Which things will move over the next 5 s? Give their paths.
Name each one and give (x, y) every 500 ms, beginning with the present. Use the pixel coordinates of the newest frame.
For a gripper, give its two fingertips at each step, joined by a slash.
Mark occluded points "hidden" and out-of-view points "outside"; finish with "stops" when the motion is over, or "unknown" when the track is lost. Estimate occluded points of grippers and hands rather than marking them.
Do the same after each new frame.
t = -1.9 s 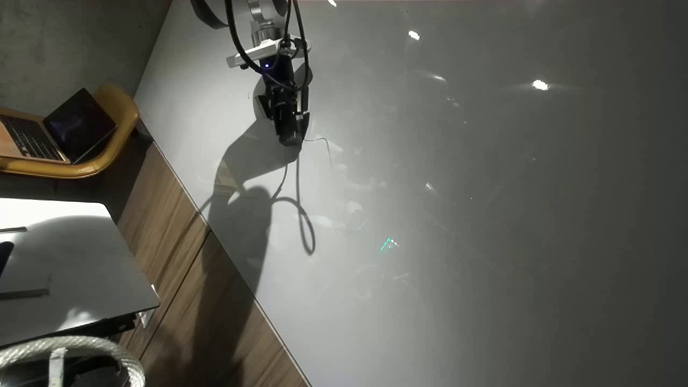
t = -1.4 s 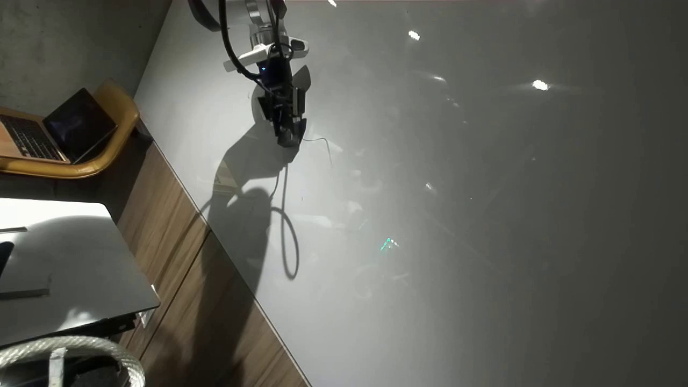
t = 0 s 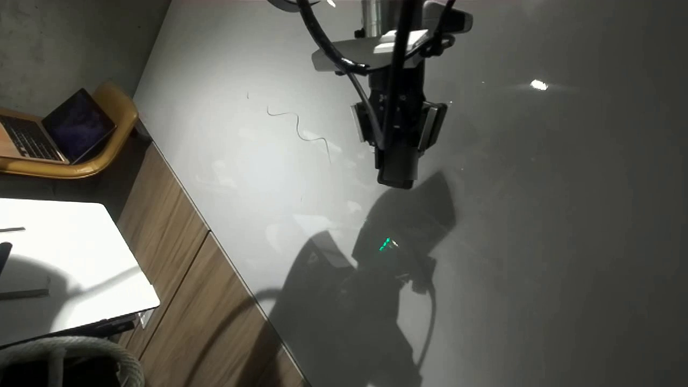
black whiteboard eraser: (400, 154) (356, 152) (312, 149) (334, 156) (326, 156) (317, 147) (290, 131) (258, 118) (240, 109) (227, 103) (247, 108)
gripper: (411, 173)/(383, 168) (345, 170)/(322, 163) (321, 163)/(299, 157) (349, 164)/(327, 160) (329, 177)/(310, 172) (325, 161)/(307, 157) (299, 145)/(283, 141) (263, 128)/(248, 124) (239, 112)/(225, 108) (232, 113)/(218, 110) (255, 117)/(240, 115)

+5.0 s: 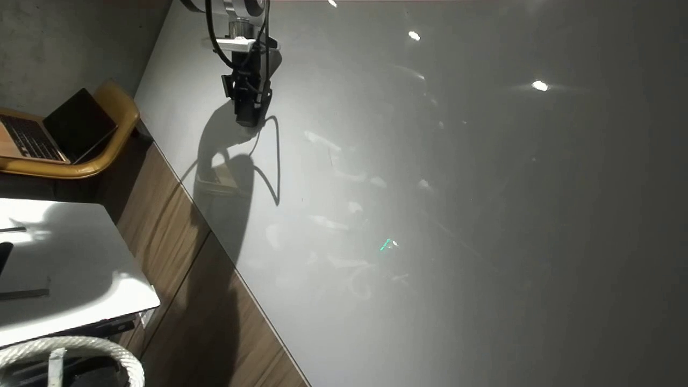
black whiteboard eraser: (247, 108) (292, 133) (298, 140) (302, 147) (308, 153) (330, 159) (334, 151) (323, 147) (308, 137) (298, 115) (287, 93)
gripper: (255, 117)/(240, 115) (297, 142)/(282, 140) (361, 195)/(343, 191) (352, 194)/(333, 188) (311, 166)/(294, 161) (344, 175)/(324, 170) (340, 165)/(321, 161) (332, 161)/(314, 157) (315, 151)/(297, 148) (292, 137)/(275, 135) (285, 117)/(268, 115)

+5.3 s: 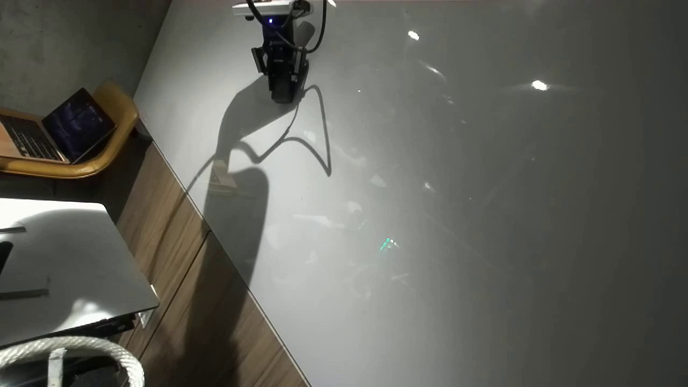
black whiteboard eraser: (282, 82) (285, 50) (285, 46) (324, 38) (334, 52) (271, 97) (186, 154) (119, 185) (104, 206) (104, 223) (103, 236)
gripper: (291, 92)/(274, 92) (297, 57)/(279, 59) (298, 53)/(281, 56) (336, 40)/(317, 44) (364, 52)/(344, 56) (284, 104)/(264, 104) (187, 168)/(167, 159) (93, 211)/(77, 193) (96, 224)/(82, 204) (99, 239)/(85, 219) (93, 253)/(80, 233)

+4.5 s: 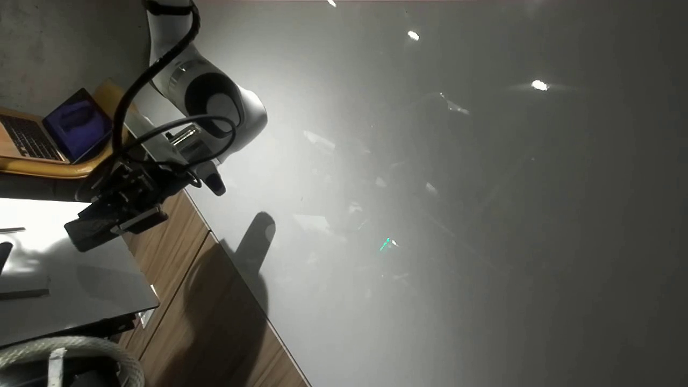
black whiteboard eraser: (104, 224) (103, 237) (104, 242) (108, 244) (109, 245) (109, 245) (109, 244) (110, 241) stops
gripper: (98, 240)/(84, 221) (93, 253)/(80, 233) (99, 257)/(86, 237) (98, 264)/(80, 234) (92, 268)/(74, 238) (97, 263)/(79, 236) (103, 262)/(76, 235) (94, 260)/(67, 237) (88, 249)/(59, 226) (99, 255)/(67, 232) (128, 206)/(90, 181)

